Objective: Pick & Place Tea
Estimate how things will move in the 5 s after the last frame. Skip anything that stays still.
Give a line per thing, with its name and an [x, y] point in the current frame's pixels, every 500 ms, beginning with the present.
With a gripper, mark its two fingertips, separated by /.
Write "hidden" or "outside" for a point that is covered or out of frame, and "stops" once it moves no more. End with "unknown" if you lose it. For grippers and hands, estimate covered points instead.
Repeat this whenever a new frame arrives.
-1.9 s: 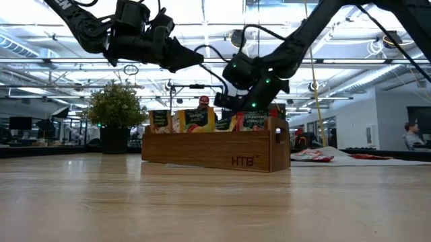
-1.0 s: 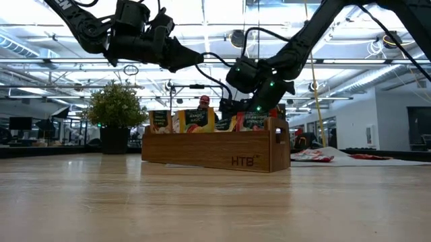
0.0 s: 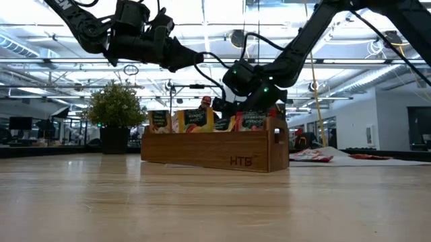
wooden tea box: [215, 148] [215, 148] [218, 148] [221, 148] stops
strawberry lemonade tea packet: [253, 130] [252, 130] [254, 130] [256, 130] [258, 130] [258, 130] [252, 131] [245, 132] [238, 134] stops
robot's left gripper: [205, 59]/[205, 57] [205, 59]/[205, 57] [207, 49]/[207, 47] [211, 53]/[211, 47] [223, 57]/[223, 47] [242, 67]/[245, 54] [244, 56]/[244, 56] [233, 44]/[233, 44] [231, 56]/[232, 51] [236, 60]/[237, 53] [236, 53]/[236, 53]
robot's right gripper: [221, 165]/[224, 160] [224, 164]/[225, 164] [225, 110]/[225, 109] [228, 94]/[227, 92] [223, 76]/[222, 73] [222, 76]/[221, 73] [217, 82]/[217, 79] [217, 82]/[217, 80] [220, 82]/[219, 79] [215, 74]/[215, 72] [215, 75]/[215, 72]

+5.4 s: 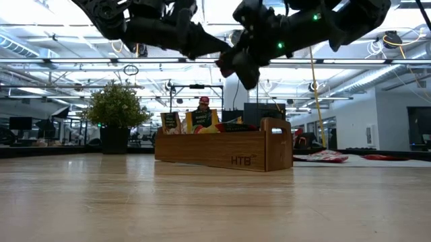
red tea packet: [227, 63] [218, 54] [213, 58] [209, 66] [208, 71] [207, 73] [206, 76] stops
strawberry lemonade tea packet: [238, 134] [238, 134] [238, 134] [238, 134] [241, 135] [242, 136] [242, 136] [244, 137] [249, 137] [257, 137] [262, 136]
robot's left gripper: [229, 45]/[229, 45] [215, 35]/[215, 35] [214, 40]/[214, 40] [210, 52]/[210, 52] [210, 55]/[210, 55] [209, 56]/[209, 56] [209, 58]/[209, 58] stops
robot's right gripper: [219, 72]/[220, 68] [228, 76]/[230, 71] [224, 77]/[224, 77] [213, 122]/[213, 122] [233, 138]/[233, 138] [245, 124]/[245, 124] [238, 121]/[238, 121] [241, 129]/[241, 129] [247, 131]/[247, 131] [250, 124]/[250, 124] [252, 118]/[252, 118]

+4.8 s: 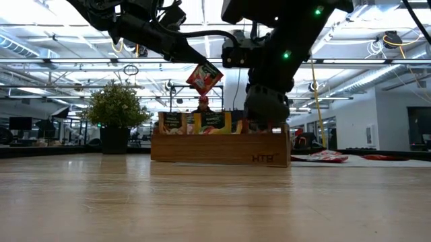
red tea packet: [204, 79] [204, 79] [204, 79] [203, 80] [202, 81] [202, 81] [201, 82] [203, 82] [214, 76] [245, 81] [251, 111]
robot's left gripper: [208, 61]/[208, 61] [207, 61]/[207, 61] [209, 56]/[209, 56] [207, 61]/[207, 61] [207, 60]/[207, 60] [206, 62]/[206, 62] [206, 62]/[206, 62] [205, 64]/[205, 64] [209, 57]/[208, 57] [209, 48]/[210, 48] [208, 52]/[209, 52]
robot's right gripper: [251, 119]/[251, 119] [252, 112]/[252, 112] [254, 74]/[255, 73] [251, 82]/[251, 82] [225, 74]/[229, 75] [217, 66]/[221, 70] [208, 76]/[212, 77] [209, 74]/[211, 75] [218, 71]/[218, 71] [245, 58]/[245, 58] [259, 105]/[259, 105]

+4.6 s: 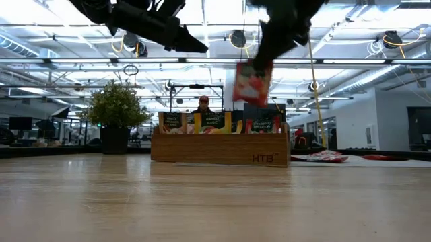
red tea packet: [253, 83] [251, 118] [258, 124] [265, 123] [265, 125] [263, 138] stops
robot's right gripper: [254, 68]/[254, 68] [261, 111]/[261, 111] [269, 108]/[269, 108] [280, 112]/[280, 112] [271, 112]/[271, 112] [256, 115]/[257, 115] [242, 94]/[244, 94] [254, 126]/[254, 126] [262, 151]/[262, 151] [257, 135]/[257, 135] [268, 80]/[269, 80]

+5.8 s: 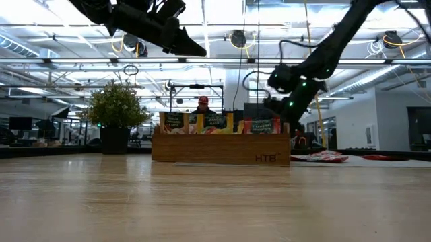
red tea packet: hidden hidden hidden hidden [250, 86] [242, 74] [231, 69] [229, 66] [225, 61] [229, 64] [247, 83]
robot's left gripper: [208, 54]/[208, 53] [208, 53]/[208, 53] [208, 53]/[208, 53] [208, 53]/[208, 53] [208, 53]/[208, 53] [214, 33]/[215, 31] [219, 58]/[222, 50] [220, 62]/[224, 54] [223, 60]/[223, 60] [215, 42]/[215, 42] [242, 80]/[242, 80]
robot's right gripper: [266, 144]/[274, 146] [269, 160]/[276, 158] [270, 153]/[272, 152] [257, 134]/[257, 134] [256, 84]/[256, 84] [255, 83]/[255, 83] [238, 71]/[238, 71] [238, 69]/[238, 69] [234, 67]/[234, 67] [264, 80]/[266, 79] [278, 71]/[280, 71]

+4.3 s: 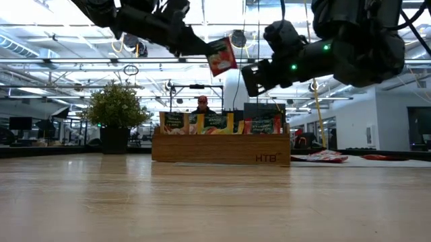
red tea packet: [221, 56] [241, 74] [252, 97] [261, 121] [261, 128] [266, 130] stops
robot's left gripper: [215, 52]/[215, 52] [228, 64]/[228, 64] [251, 108]/[251, 108] [253, 111]/[253, 111] [257, 123]/[256, 123] [258, 124]/[257, 125] [259, 123]/[257, 125] [254, 100]/[251, 101] [244, 104]/[244, 104] [247, 122]/[247, 122] [253, 122]/[253, 122]
robot's right gripper: [252, 79]/[253, 78] [276, 75]/[278, 74] [281, 74]/[283, 74] [282, 75]/[283, 75] [281, 76]/[283, 76] [281, 78]/[283, 77] [281, 78]/[283, 77] [281, 78]/[283, 77] [281, 80]/[282, 79] [289, 76]/[290, 76] [301, 70]/[302, 69]

